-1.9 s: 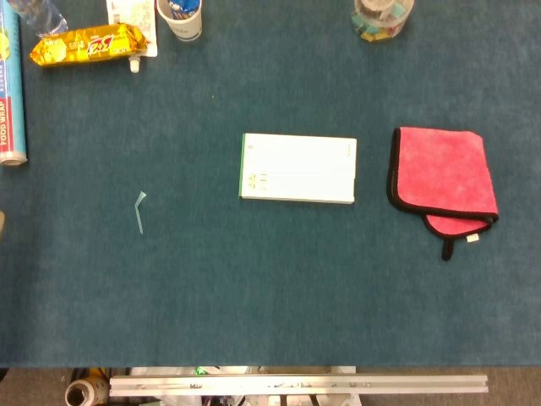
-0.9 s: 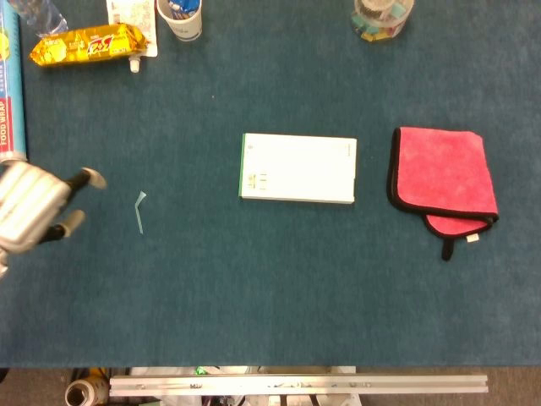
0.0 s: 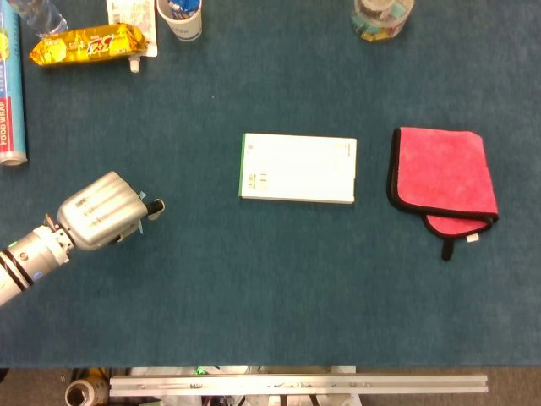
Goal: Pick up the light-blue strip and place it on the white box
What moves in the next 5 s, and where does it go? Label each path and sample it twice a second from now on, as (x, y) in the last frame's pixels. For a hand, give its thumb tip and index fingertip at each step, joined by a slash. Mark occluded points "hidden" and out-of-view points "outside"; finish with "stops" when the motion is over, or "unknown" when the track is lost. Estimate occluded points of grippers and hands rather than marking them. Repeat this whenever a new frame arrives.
light-blue strip: (139, 211) hidden (139, 211) (139, 211) (139, 211) (139, 211) (139, 212) (140, 214) (148, 212) (186, 210) (227, 206)
left robot hand: (136, 225)/(152, 217) (147, 230)/(164, 222) (139, 228)/(158, 218) (134, 228)/(151, 219) (129, 228)/(147, 219) (128, 231)/(144, 222) (133, 230)/(141, 227) (138, 229)/(144, 228) (146, 227)/(152, 227) (183, 225)/(189, 226) (226, 218)/(232, 221)

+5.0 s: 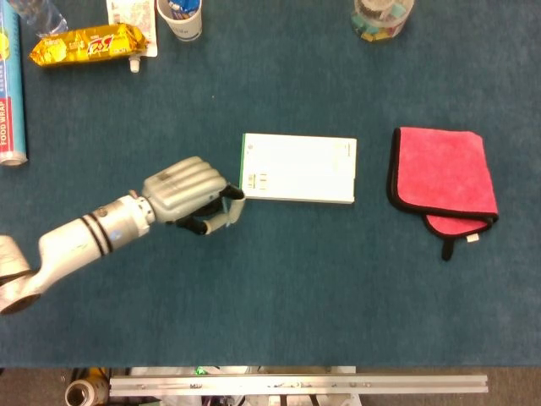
light-blue strip: (227, 206) (279, 203) (298, 184) (296, 178) (295, 175) (295, 175) (295, 175) (294, 174) stops
left robot hand: (226, 218)/(232, 221) (278, 216)/(285, 217) (293, 195)/(299, 195) (286, 186)/(300, 181) (277, 177)/(297, 167) (273, 171)/(293, 160) (279, 173)/(298, 161) (279, 171)/(297, 160) (275, 165)/(292, 156) (275, 161)/(290, 153) (276, 173)/(288, 163)

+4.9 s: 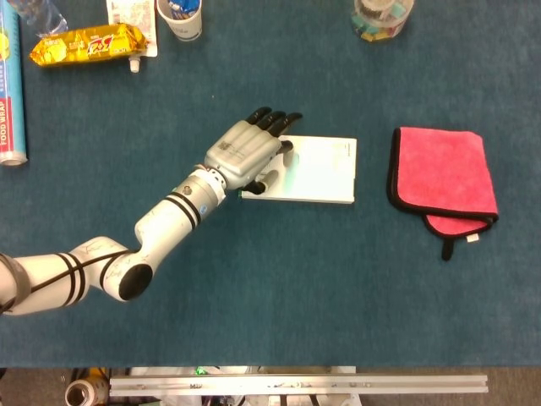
left robot hand: (275, 173)/(287, 164) (279, 170)/(292, 160) (277, 167)/(291, 156) (278, 163)/(291, 152) (251, 147)/(270, 123) (174, 129)/(196, 86) (93, 128)/(109, 78) (53, 139)/(63, 88) (54, 149)/(63, 98) stops
right robot hand: outside outside outside outside outside (464, 168)/(435, 134) (422, 164)/(390, 135) (361, 162)/(328, 142) (328, 167)/(299, 150) (319, 165)/(292, 149) (317, 165)/(290, 147)

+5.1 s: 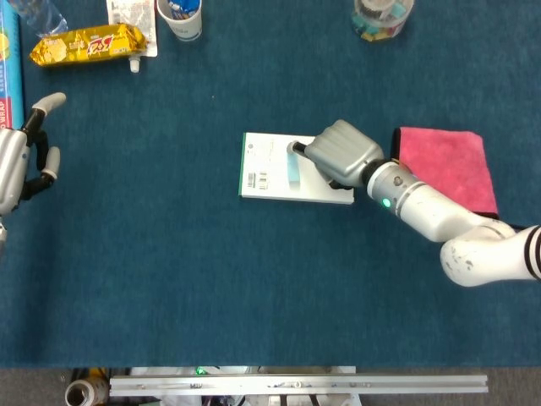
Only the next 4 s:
left robot hand: (54, 150)/(63, 97) (55, 150)/(64, 97) (54, 150)/(63, 98) (56, 151)/(64, 100) (56, 151)/(65, 99) (53, 151)/(62, 99) (52, 151)/(60, 99) (43, 149)/(51, 97) (26, 160)/(27, 102)
right robot hand: (318, 167)/(290, 150) (323, 163)/(296, 145) (324, 165)/(298, 147) (327, 164)/(301, 146) (327, 167)/(300, 148) (325, 170)/(298, 152) (325, 169)/(298, 150) (350, 158)/(314, 125) (488, 136)/(476, 72)

